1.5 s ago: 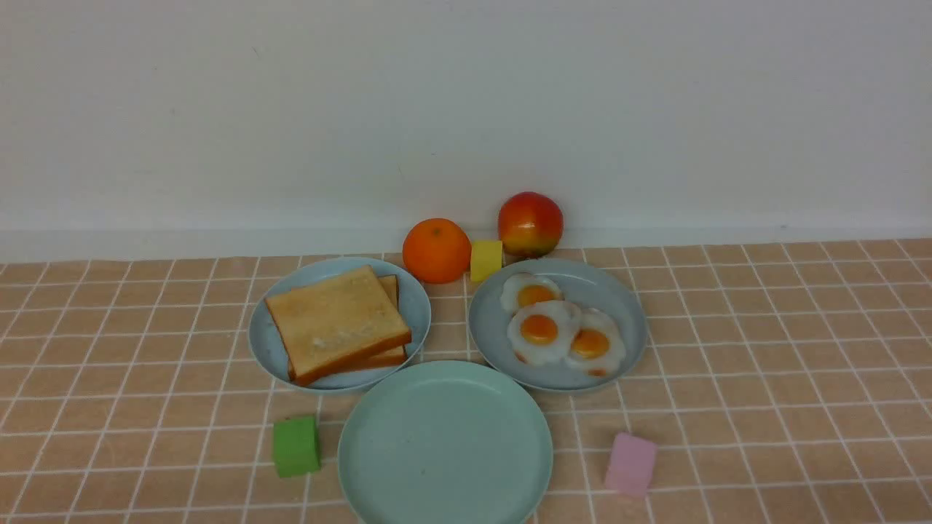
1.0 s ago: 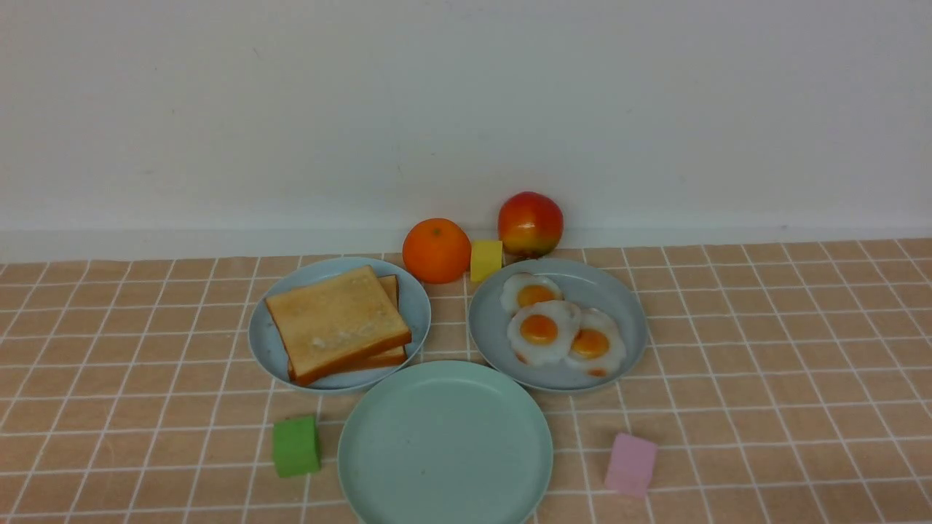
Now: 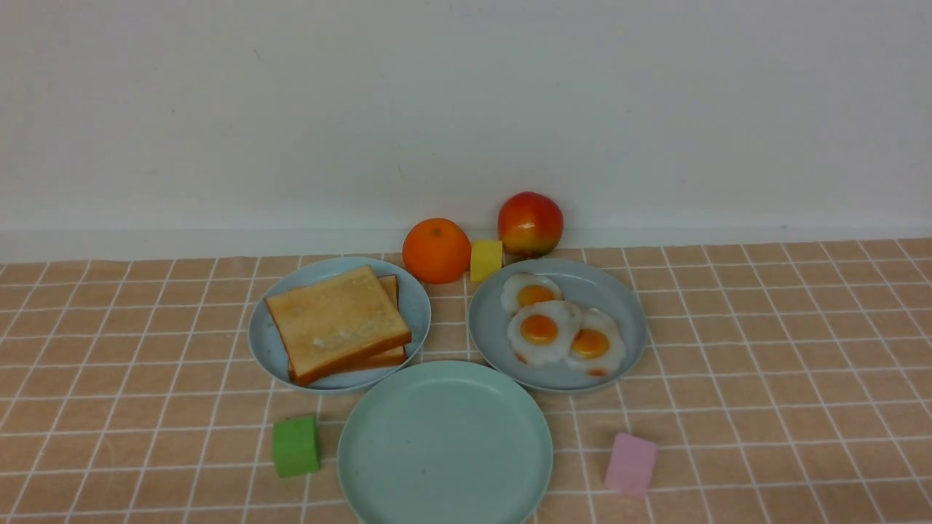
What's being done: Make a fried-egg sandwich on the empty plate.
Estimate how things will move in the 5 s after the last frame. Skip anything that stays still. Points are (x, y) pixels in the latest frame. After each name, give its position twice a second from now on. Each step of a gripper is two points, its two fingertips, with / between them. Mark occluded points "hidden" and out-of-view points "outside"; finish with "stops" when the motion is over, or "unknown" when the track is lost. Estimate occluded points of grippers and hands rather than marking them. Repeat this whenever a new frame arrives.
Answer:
robot's left gripper: outside outside outside outside outside outside (129, 373)/(158, 351) (256, 313)/(281, 298) (272, 327)/(295, 315) (273, 335)/(295, 323) (272, 320)/(298, 305)
robot's right gripper: outside outside outside outside outside outside (887, 343)/(922, 351) (680, 414)/(700, 413) (621, 465)/(641, 456) (623, 463)/(644, 454) (623, 457)/(644, 448)

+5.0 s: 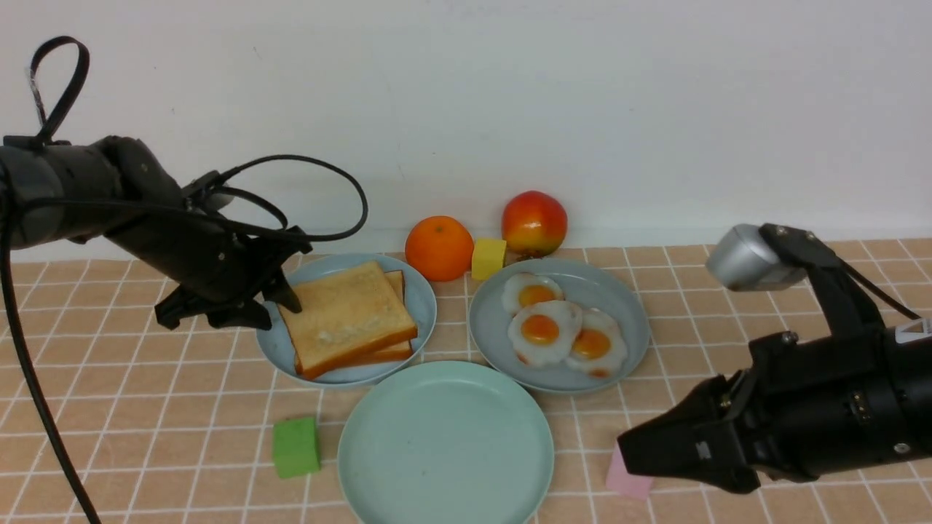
toast slice: (347, 319) (347, 319) (347, 319) (347, 319) (343, 312) (368, 305) (395, 334) (422, 385) (444, 426) stops
robot's left gripper: (272, 320)/(298, 305) (281, 310)/(310, 294) (284, 324)/(312, 308) (293, 335)/(313, 323) (278, 270)/(286, 267) (268, 222)/(276, 219) (391, 391)/(399, 389) (380, 416)/(409, 406) (338, 346)/(388, 339) (369, 299)/(383, 298) (433, 342)/(434, 342)
robot's right gripper: (623, 457)/(644, 448) (623, 451)/(644, 444) (623, 451)/(644, 443) (623, 459)/(644, 452) (635, 471)/(656, 460) (698, 389)/(723, 377) (701, 384)/(727, 373) (694, 359)/(720, 348) (688, 334)/(715, 325) (660, 370)/(686, 363) (666, 395)/(691, 388)

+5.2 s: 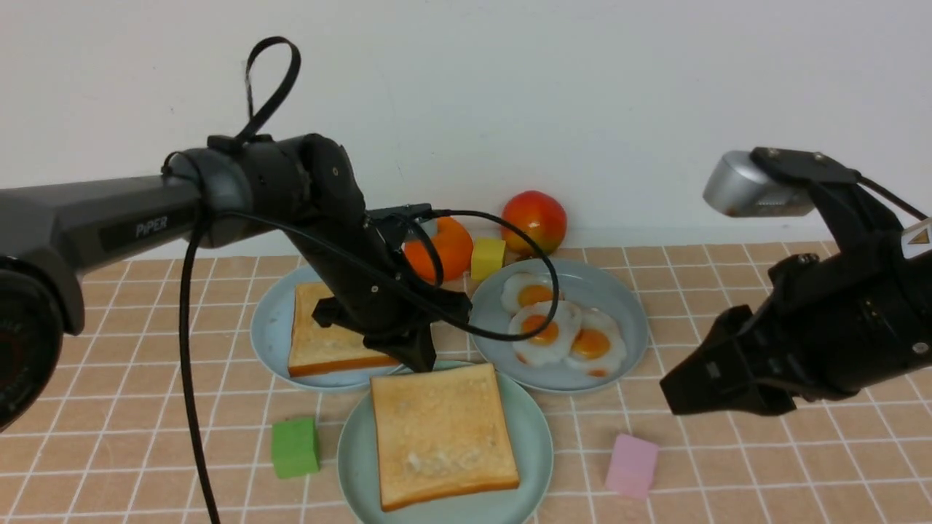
fried egg: (543, 332) (543, 332) (543, 332) (543, 332) (543, 332) (544, 338) (544, 345) (545, 348) (545, 349) (547, 326) (512, 336)
robot's left gripper: (430, 365)/(432, 365) (420, 333)/(422, 333) (383, 299)/(386, 300) (359, 307)/(364, 308) (359, 310)/(364, 311) (356, 313)/(363, 315) (353, 319)/(362, 322) (353, 323)/(362, 326) (352, 323)/(362, 326) (350, 330)/(362, 334) (345, 343)/(358, 348)
robot's right gripper: (667, 397)/(692, 389) (658, 351)/(686, 346) (628, 282)/(666, 288) (578, 289)/(611, 298) (559, 313)/(589, 324) (570, 319)/(575, 321) (580, 297)/(580, 297) (578, 313)/(592, 314) (559, 335)/(581, 336) (571, 333)/(576, 333) (561, 254)/(566, 253)

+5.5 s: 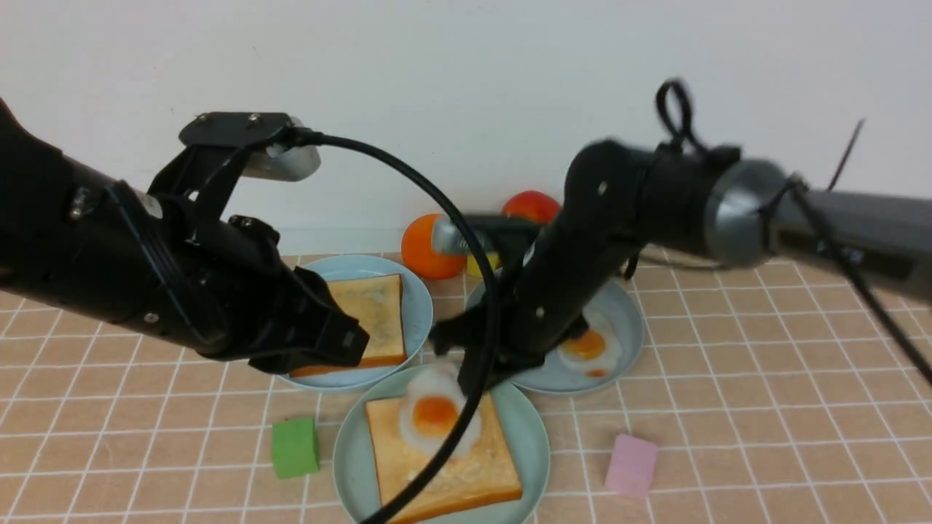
toast slice: (347, 326) (347, 326) (347, 326) (347, 326) (349, 325) (429, 359) (453, 388) (441, 414) (434, 429) stops
fried egg: (437, 412) (435, 434) (437, 434) (437, 434) (437, 434) (437, 434) hidden hidden hidden hidden hidden
robot's left gripper: (344, 343)/(358, 348) (347, 347)/(363, 353) (290, 322)/(316, 316) (275, 324)/(304, 316) (303, 339)/(314, 335) (356, 295)/(359, 294) (384, 432)/(387, 430) (374, 469)/(401, 453) (368, 423)/(414, 406) outside outside
robot's right gripper: (464, 384)/(470, 383) (454, 384)/(482, 379) (586, 217)/(601, 213) (611, 388)/(611, 388) (611, 406)/(611, 405) (610, 412)/(610, 410) (611, 419)/(612, 417) (609, 410)/(611, 405) (715, 392)/(721, 389) outside outside

